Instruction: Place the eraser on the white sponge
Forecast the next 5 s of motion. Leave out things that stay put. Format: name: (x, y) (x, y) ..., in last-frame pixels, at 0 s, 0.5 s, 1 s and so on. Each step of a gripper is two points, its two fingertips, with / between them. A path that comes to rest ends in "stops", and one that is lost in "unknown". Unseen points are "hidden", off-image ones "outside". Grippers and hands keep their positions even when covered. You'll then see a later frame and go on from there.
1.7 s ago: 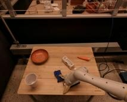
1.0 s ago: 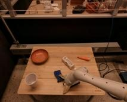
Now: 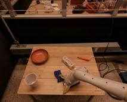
blue sponge: (59, 76) (59, 76) (59, 76) (59, 76) (59, 76) (59, 76) (59, 77) (59, 78) (58, 79) stops
robot's right gripper: (63, 91)/(60, 77) (63, 91)/(60, 77) (63, 91)/(60, 77) (63, 91)/(60, 78) (63, 91)/(60, 77) (63, 91)/(60, 77) (62, 89)/(60, 80) (63, 90)/(60, 77) (62, 90)/(58, 76) (60, 86)/(55, 70) (68, 82)/(63, 66)

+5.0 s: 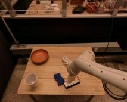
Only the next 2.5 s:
white bottle: (69, 63) (69, 63) (68, 63) (66, 64) stops
robot's right gripper: (68, 82)/(63, 66) (81, 81)/(76, 67) (80, 84)/(75, 71) (79, 88)/(74, 75) (77, 87)/(74, 79) (75, 83)/(74, 83)

